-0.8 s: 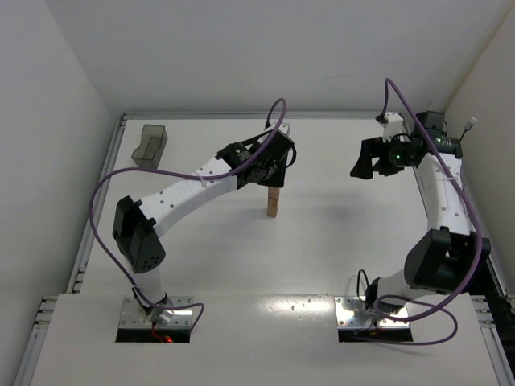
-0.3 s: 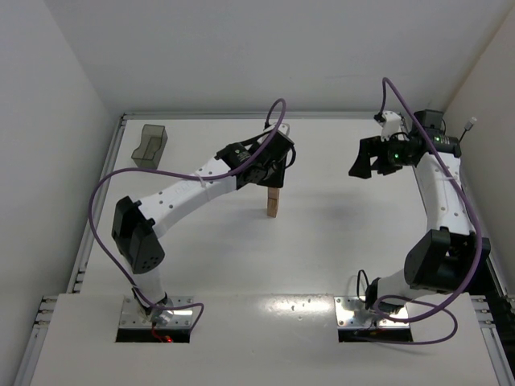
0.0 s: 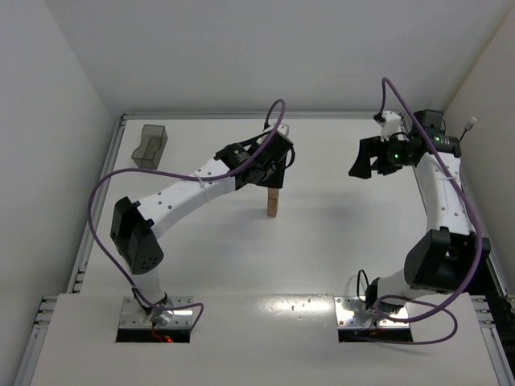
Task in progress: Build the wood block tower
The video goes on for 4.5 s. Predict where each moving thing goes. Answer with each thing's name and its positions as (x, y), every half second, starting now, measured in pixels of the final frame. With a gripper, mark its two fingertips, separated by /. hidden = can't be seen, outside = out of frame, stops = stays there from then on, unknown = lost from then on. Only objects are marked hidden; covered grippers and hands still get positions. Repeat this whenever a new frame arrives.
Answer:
robot's left gripper: (273, 181)/(279, 183) (266, 182)/(286, 185) (267, 177)/(284, 181) (269, 178)/(286, 182) (271, 178)/(284, 181) (269, 178)/(282, 180) (270, 177)/(281, 180) (264, 176)/(290, 181) (259, 151)/(289, 159) (195, 165)/(225, 172)
robot's right gripper: (350, 173)/(368, 167) (350, 174)/(368, 168) (347, 175)/(365, 169) (347, 175)/(365, 169) (347, 175)/(365, 169) (347, 175)/(365, 170) (347, 175)/(365, 170) (347, 176)/(365, 170) (347, 177)/(364, 171) (339, 187)/(356, 178)

